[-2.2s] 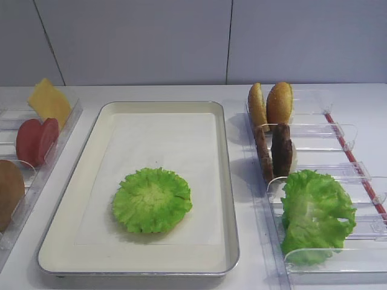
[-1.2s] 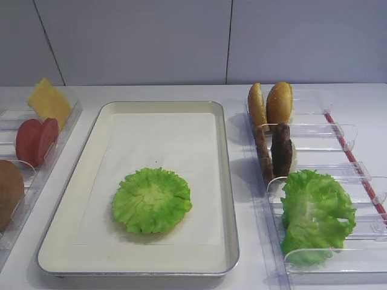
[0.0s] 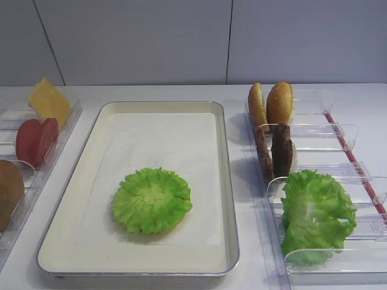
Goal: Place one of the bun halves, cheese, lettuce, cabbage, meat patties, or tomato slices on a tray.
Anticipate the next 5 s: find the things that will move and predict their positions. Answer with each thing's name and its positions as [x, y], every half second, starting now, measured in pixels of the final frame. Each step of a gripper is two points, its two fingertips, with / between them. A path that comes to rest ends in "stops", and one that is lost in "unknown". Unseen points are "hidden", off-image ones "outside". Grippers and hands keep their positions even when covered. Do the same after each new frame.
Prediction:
red tomato slice: [47, 142] [47, 142] [47, 142] [47, 142] [47, 142] [51, 128] [59, 101] [69, 87] [102, 149] [144, 168] [155, 178]
robot's left gripper: outside outside [14, 112]/[33, 113] [38, 123]/[55, 124] [40, 133]/[55, 134] [38, 132]/[43, 132] [38, 97]/[43, 98] [59, 77]/[64, 76] [96, 157]/[99, 155] [131, 163]/[133, 161] [144, 175]/[147, 172]

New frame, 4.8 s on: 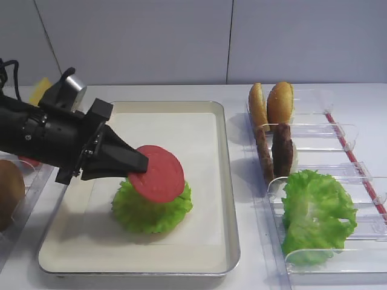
red tomato slice: [155, 173] [155, 186] [155, 189] [155, 191] [153, 194] [151, 197] stops
robot's left gripper: [144, 169]/[147, 166] [144, 183]/[147, 180] [143, 186]/[146, 183] [140, 190]/[146, 184] [135, 198]/[144, 189] [128, 195]/[140, 185] [114, 196]/[128, 188] [85, 156]/[101, 150] [12, 118]/[32, 117] outside outside

